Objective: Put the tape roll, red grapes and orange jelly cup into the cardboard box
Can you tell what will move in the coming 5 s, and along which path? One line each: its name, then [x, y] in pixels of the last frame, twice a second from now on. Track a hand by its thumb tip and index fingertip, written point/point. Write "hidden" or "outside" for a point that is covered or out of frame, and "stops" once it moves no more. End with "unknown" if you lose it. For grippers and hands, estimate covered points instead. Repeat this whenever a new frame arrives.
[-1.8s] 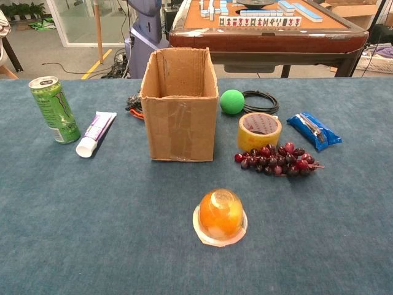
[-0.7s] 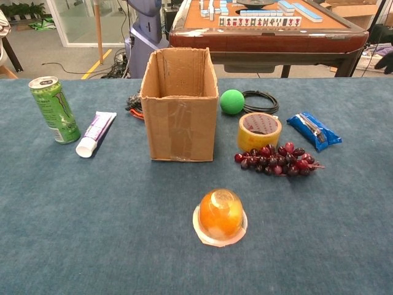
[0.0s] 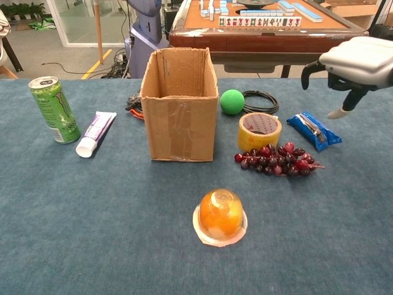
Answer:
yellow tape roll: [259, 132] [259, 132] [259, 132] [259, 132] [260, 132] [270, 118] [275, 78] [252, 39] [212, 71] [181, 105] [171, 113]
five-fingered robot hand: [329, 117]/[305, 88] [304, 136]/[286, 115] [284, 136]/[268, 121] [278, 136]/[266, 128] [279, 138]/[273, 132] [289, 124]/[282, 117] [295, 85]/[288, 76] [272, 47]/[266, 37] [233, 62]/[226, 44] [224, 74]/[211, 46] [277, 93]/[255, 60]

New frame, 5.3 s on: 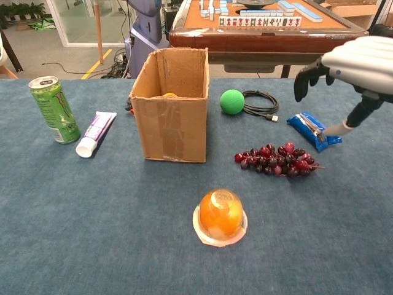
bunch of red grapes: [278, 160] [278, 160] [277, 160] [275, 160] [270, 160] [289, 131] [285, 74] [251, 32] [203, 57] [187, 105] [187, 110]
five-fingered robot hand: [323, 132]/[298, 101] [329, 172]/[284, 125] [313, 178]/[271, 133] [296, 173]/[268, 141] [287, 167]/[276, 152] [309, 141]/[289, 119] [303, 86]/[285, 59] [267, 46]/[251, 14] [217, 59]/[199, 26] [209, 74]/[173, 28] [239, 103]/[188, 49]

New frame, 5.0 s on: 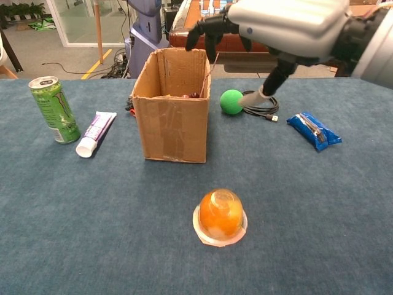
orange jelly cup: [220, 218] [220, 218] [220, 218] [220, 218] [220, 218] [220, 218] [222, 219] [228, 217] [225, 186] [208, 111] [196, 59]
five-fingered robot hand: [239, 103]/[188, 49] [263, 154]/[208, 112] [273, 200]/[217, 166] [262, 214]/[209, 184] [253, 226]/[200, 196] [248, 226]/[201, 199] [245, 226]/[204, 201] [249, 225]/[211, 197] [247, 195]/[209, 166] [230, 123]/[196, 87] [213, 74]/[187, 32]

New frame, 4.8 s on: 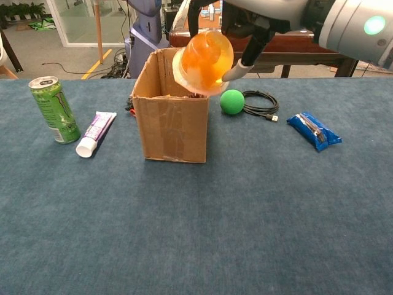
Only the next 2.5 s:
orange jelly cup: [204, 63] [184, 54] [163, 84] [171, 94] stops
five-fingered robot hand: [222, 79]/[194, 36] [199, 68]/[177, 27] [192, 66]/[168, 12] [277, 51]/[270, 12] outside outside

